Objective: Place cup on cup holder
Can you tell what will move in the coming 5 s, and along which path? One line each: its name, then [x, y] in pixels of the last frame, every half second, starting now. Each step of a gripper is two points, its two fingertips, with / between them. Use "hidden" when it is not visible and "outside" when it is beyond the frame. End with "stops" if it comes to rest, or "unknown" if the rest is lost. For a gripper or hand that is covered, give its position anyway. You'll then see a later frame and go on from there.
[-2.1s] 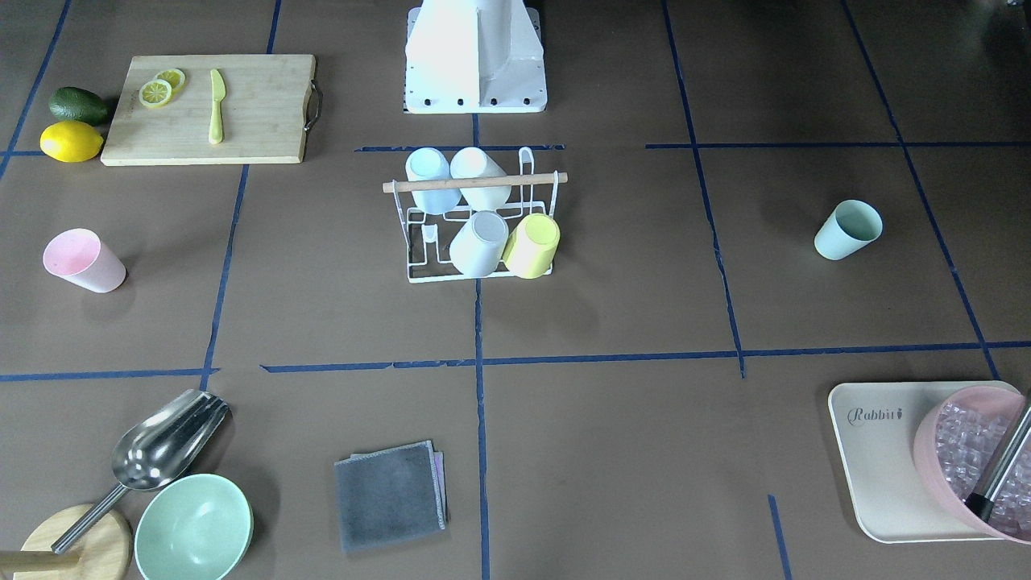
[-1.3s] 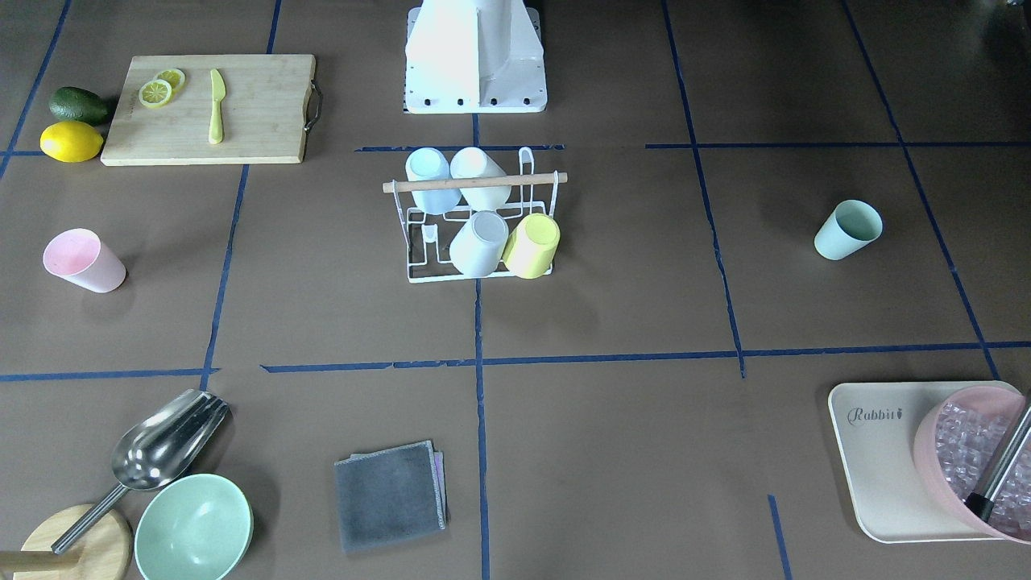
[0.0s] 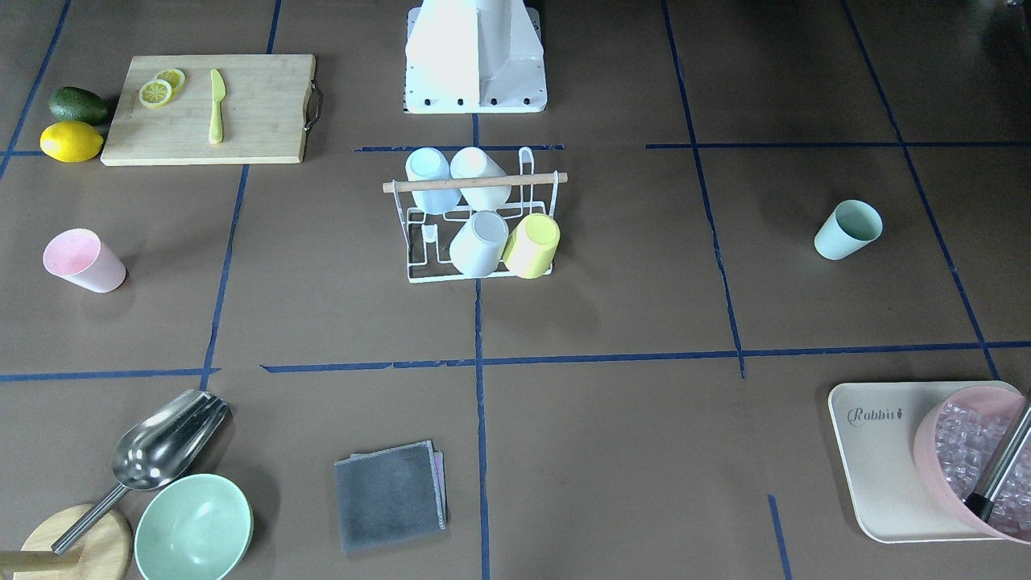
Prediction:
robot's left gripper: outside outside [1009, 247]/[939, 231] [894, 266]/[834, 246] [870, 272]/[813, 253] [884, 272]/[826, 255] [880, 268]/[824, 253] [880, 253]/[824, 241] [862, 241]/[808, 229] [863, 237]/[810, 225] [866, 234]/[814, 221]
robot's right gripper: outside outside [59, 242]/outside [102, 243]/[33, 273] [128, 241]/[66, 277] [121, 240]/[67, 281] [122, 239]/[69, 281] [134, 243]/[80, 282] [130, 249]/[75, 286] [124, 264]/[68, 301] [117, 261]/[62, 298]

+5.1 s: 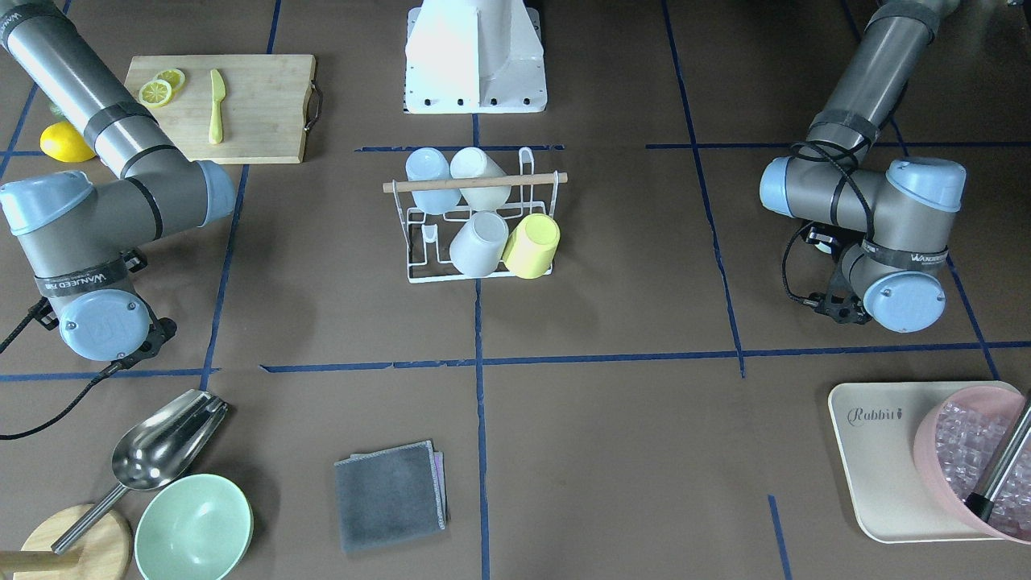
pink cup: hidden hidden [80, 261] [78, 261] [76, 261] [71, 264] [129, 269] [195, 275] [246, 271] [289, 266] [330, 254]
mint green cup: hidden hidden [843, 231] [778, 250] [713, 268] [617, 220] [591, 180] [575, 142] [562, 130] [548, 135] [536, 140]
robot's left gripper: [865, 232]/[816, 220] [866, 227]/[827, 216] [867, 236]/[826, 215] [826, 286]/[788, 253] [727, 300]/[690, 264] [625, 259]/[589, 221] [567, 190]/[538, 154] [574, 153]/[541, 116] [564, 152]/[534, 116] [547, 155]/[518, 119] [536, 166]/[508, 130]
robot's right gripper: [116, 259]/[60, 295] [116, 250]/[62, 286] [116, 247]/[63, 283] [110, 245]/[58, 282] [103, 244]/[56, 279] [97, 249]/[59, 279] [143, 244]/[106, 278] [218, 262]/[190, 304] [269, 250]/[245, 298] [309, 249]/[289, 300] [369, 245]/[346, 294]

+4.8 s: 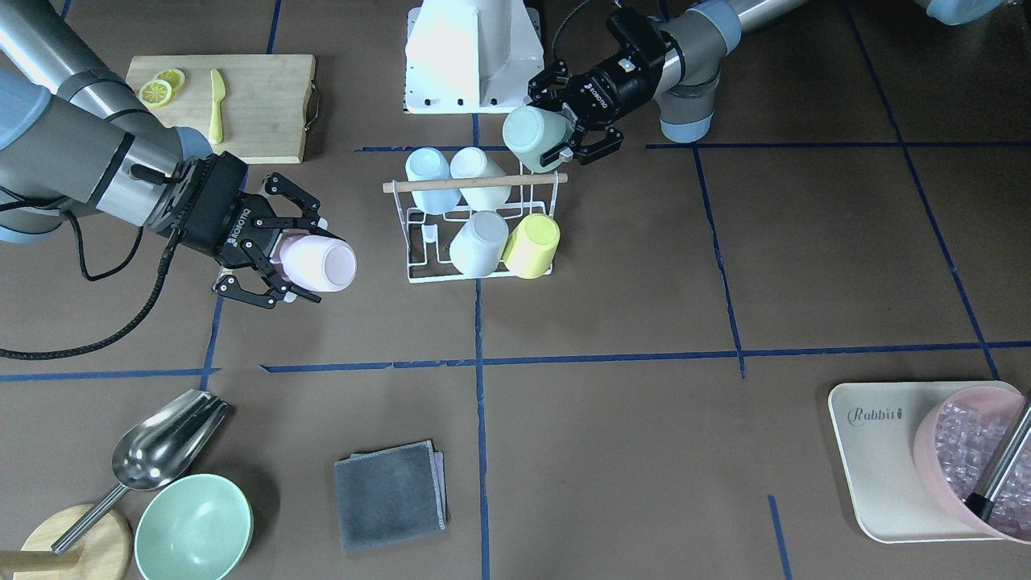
pink cup: [317, 263] [353, 238] [388, 213] [407, 205] [419, 204] [432, 203] [436, 205] [434, 208] [433, 211] [429, 220] [425, 235]
mint green cup: [538, 139] [533, 142] [528, 146] [528, 153] [529, 162] [530, 171] stops
robot's left gripper: [538, 164]/[510, 127] [533, 171]/[505, 136] [527, 174]/[500, 139] [527, 175]/[501, 140] [540, 174]/[504, 126] [551, 164]/[513, 113] [565, 151]/[519, 101] [594, 175]/[539, 133] [656, 209]/[594, 170] [784, 231]/[716, 201] [926, 236]/[858, 230]
robot's right gripper: [346, 249]/[324, 299] [390, 224]/[371, 273] [424, 198]/[408, 246] [445, 189]/[430, 236] [459, 187]/[443, 234] [466, 191]/[450, 237] [466, 191]/[451, 236] [464, 192]/[448, 237] [460, 200]/[443, 245] [463, 201]/[446, 246] [456, 196]/[436, 249]

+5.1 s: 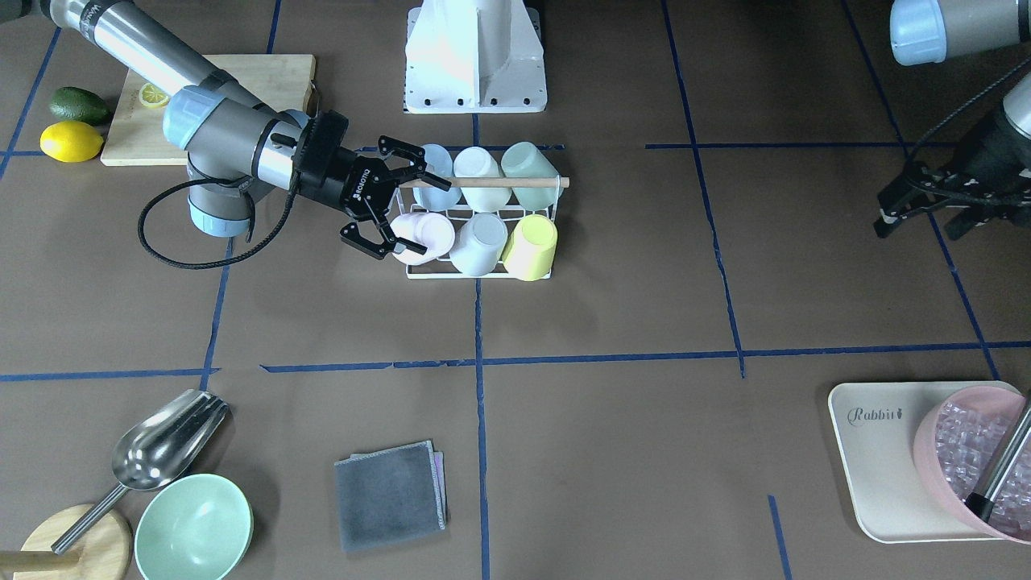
robot's left gripper: [949, 235]/[882, 233] outside/[968, 216] outside/[1024, 186] outside outside outside outside stops
robot's right gripper: [454, 192]/[431, 251] [453, 178]/[429, 241] [358, 189]/[322, 257] [83, 270]/[26, 311] outside outside outside outside outside outside outside

